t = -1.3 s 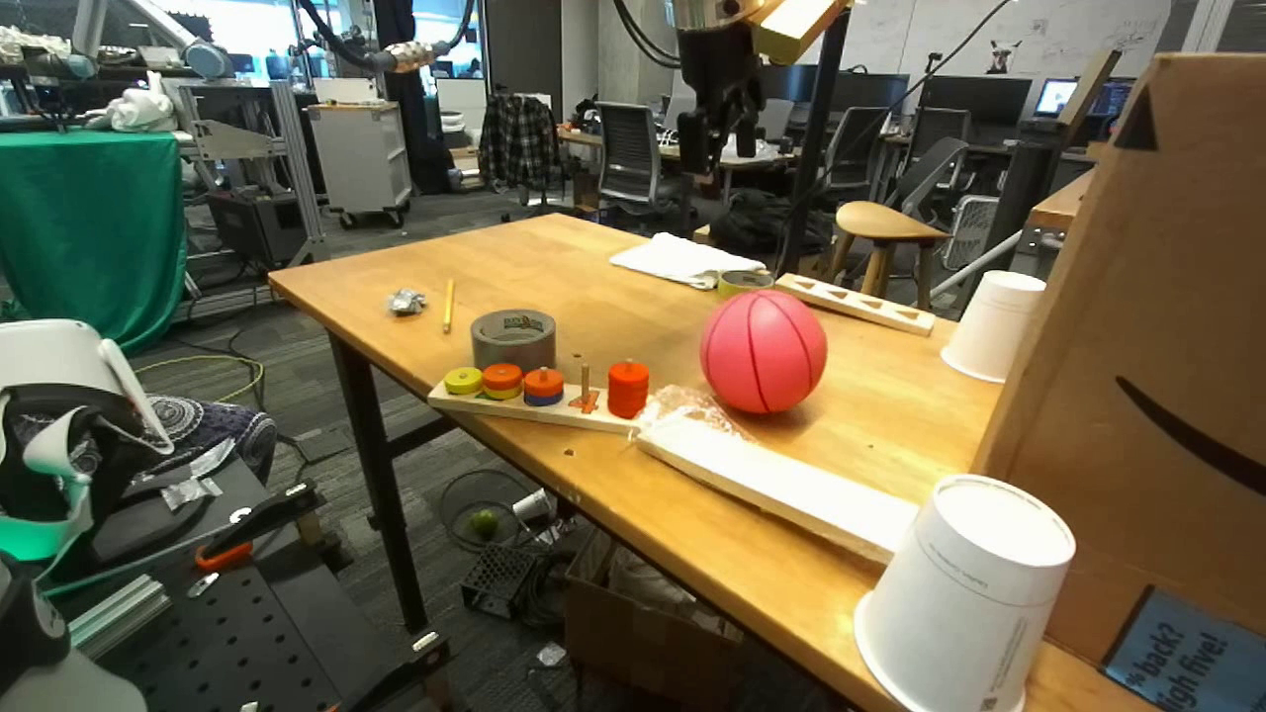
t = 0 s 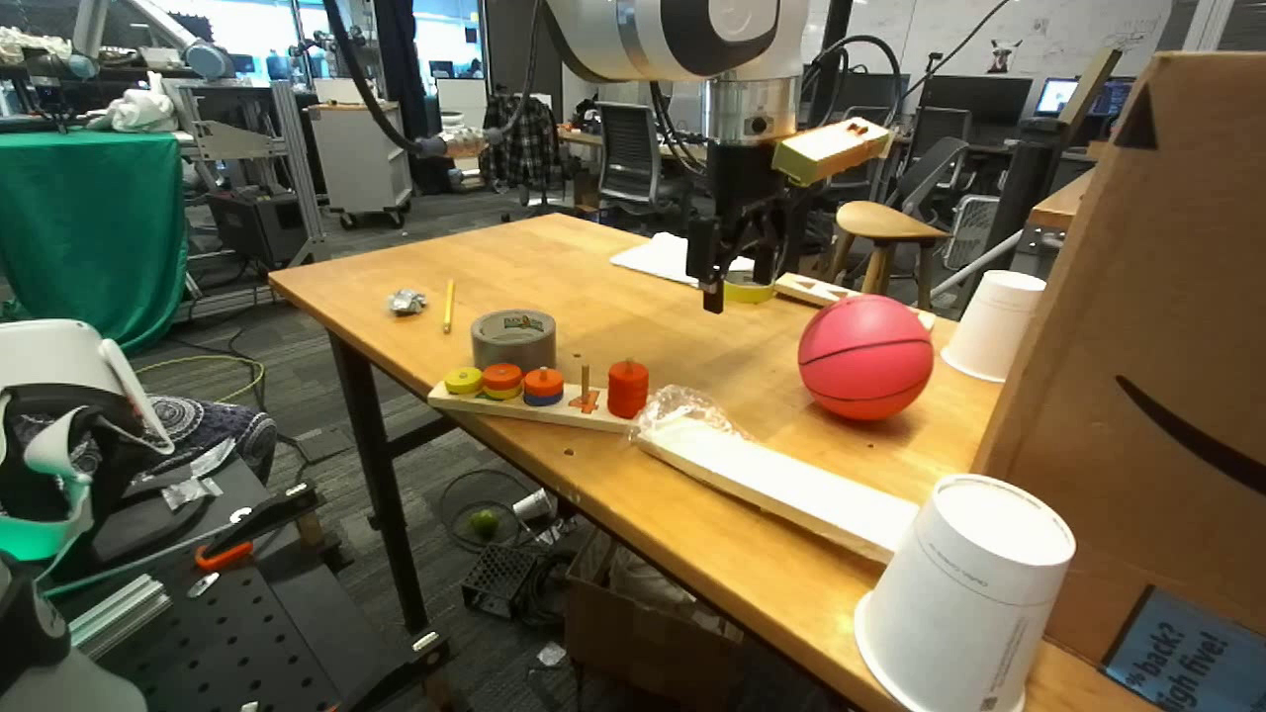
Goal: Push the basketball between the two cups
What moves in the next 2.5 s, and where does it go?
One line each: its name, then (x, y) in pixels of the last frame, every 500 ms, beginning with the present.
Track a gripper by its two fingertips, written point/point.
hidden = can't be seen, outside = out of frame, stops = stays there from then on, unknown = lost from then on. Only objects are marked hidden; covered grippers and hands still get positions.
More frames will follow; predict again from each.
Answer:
pink-red basketball: (864, 358) (855, 355) (847, 352) (916, 359) (848, 336) (781, 320)
gripper: (760, 286)/(716, 313) (764, 308)/(717, 330) (825, 313)/(787, 341) (982, 221)/(968, 272) (988, 193)/(967, 251) (983, 193)/(960, 251)

